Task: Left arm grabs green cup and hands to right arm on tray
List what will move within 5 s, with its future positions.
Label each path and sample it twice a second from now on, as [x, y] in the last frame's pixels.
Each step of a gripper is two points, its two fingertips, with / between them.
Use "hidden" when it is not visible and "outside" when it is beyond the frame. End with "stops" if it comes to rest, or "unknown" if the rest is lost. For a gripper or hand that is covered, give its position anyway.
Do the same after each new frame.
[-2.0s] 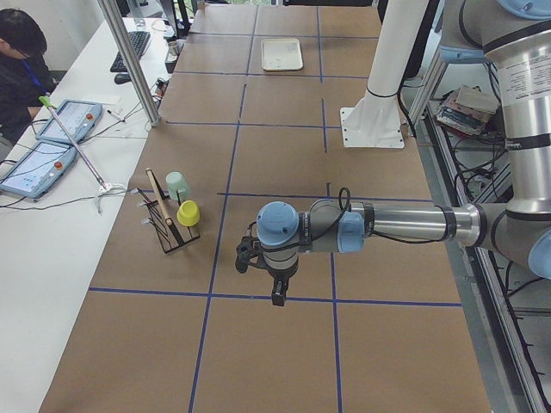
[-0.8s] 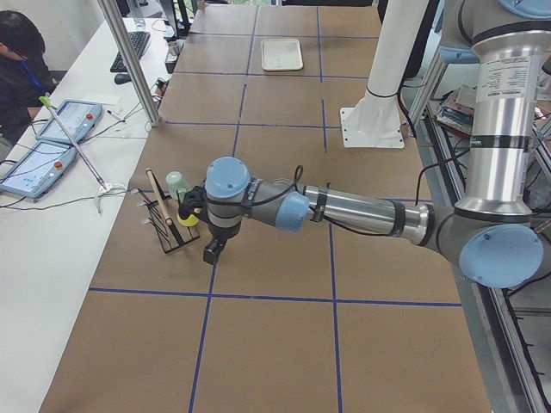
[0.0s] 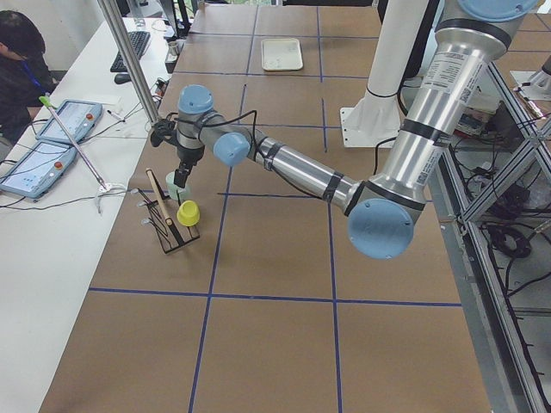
pale green cup: [177, 185] [177, 185] [177, 185] [177, 185] [178, 185] [179, 184] [174, 167] [180, 149] [200, 137] [219, 123] [238, 104]
robot's left gripper: [183, 186]/[194, 166] [176, 177]/[185, 160] [171, 187]/[179, 170] [170, 191]/[178, 174] [172, 192]/[180, 174] [172, 189]/[178, 176] [166, 176]/[172, 162] [168, 144]/[173, 130] [194, 139]/[194, 124] [219, 133]/[217, 118] [242, 115]/[238, 100]
robot's right gripper: [286, 8]/[282, 1] [286, 8]/[283, 1] [286, 8]/[283, 2] [286, 8]/[283, 2] [287, 8]/[284, 2] [287, 8]/[284, 2] [287, 8]/[284, 2] [287, 8]/[284, 2] [282, 8]/[281, 2] [274, 17]/[275, 13] [271, 26]/[273, 27]

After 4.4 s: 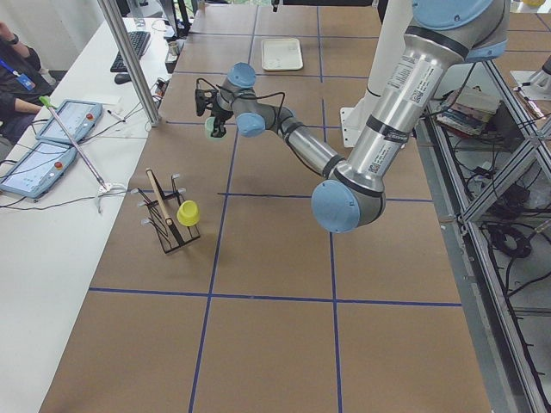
pale green cup: [214, 128] [233, 109] [252, 90] [270, 72] [279, 64] [282, 60] [286, 59] [291, 59] [295, 59] stops
robot's left gripper: [213, 136]/[211, 121] [236, 121]/[233, 106] [256, 102]/[251, 87] [270, 84]/[264, 70] [280, 75]/[274, 61] [282, 73]/[276, 59] [287, 69]/[280, 55] [290, 72]/[284, 58] [294, 72]/[288, 59] stops
robot's right gripper: [276, 14]/[276, 9] [272, 24]/[274, 23] [270, 31]/[272, 36] [277, 28]/[277, 40] [287, 36]/[287, 52] [296, 40]/[296, 58] [297, 40]/[296, 58] [297, 39]/[296, 58] [296, 39]/[296, 58] [295, 40]/[295, 58] [294, 46]/[294, 56]

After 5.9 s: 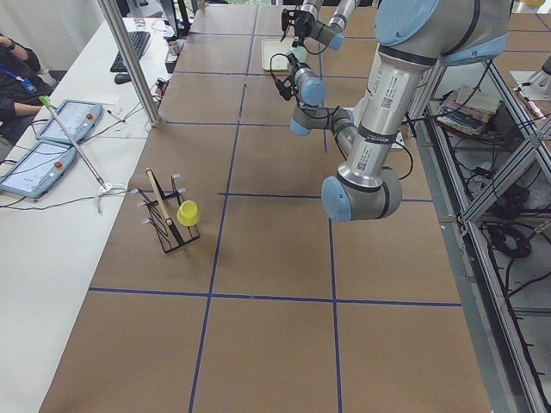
pale green cup: [297, 57] [296, 57] [296, 57] [294, 58] [288, 60] [274, 63] [273, 53] [277, 37] [281, 23] [280, 27] [280, 31]
robot's left gripper: [297, 69]/[290, 56] [298, 70]/[290, 57] [298, 70]/[290, 56] [291, 74]/[281, 55] [258, 92]/[249, 71] [239, 125]/[233, 105] [235, 156]/[235, 138] [231, 201]/[239, 182] [260, 261]/[267, 234] [289, 287]/[291, 256] [291, 286]/[292, 255]
robot's right gripper: [294, 48]/[294, 56] [294, 49]/[294, 56] [294, 52]/[294, 54] [294, 53]/[294, 54] [289, 57]/[289, 58] [274, 62]/[274, 63] [264, 58]/[264, 58] [272, 34]/[272, 34] [283, 25]/[283, 25] [282, 25]/[282, 24] [281, 30]/[281, 29]

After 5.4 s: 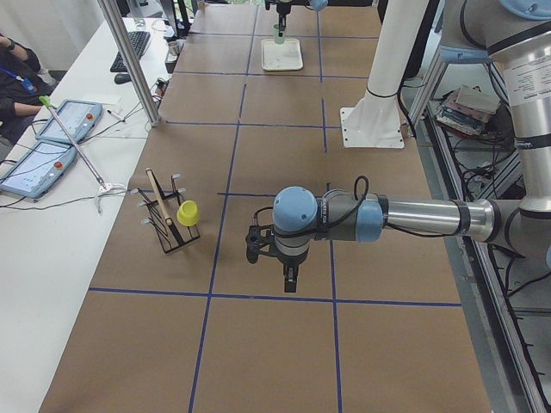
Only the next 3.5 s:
pale green cup: [279, 34] [280, 42] [282, 47] stops
robot's right gripper: [282, 38]/[282, 38] [285, 48]/[285, 48] [284, 52]/[283, 50] [282, 44]/[280, 37] [282, 19]/[278, 11] [291, 1]/outside outside [295, 0]/outside

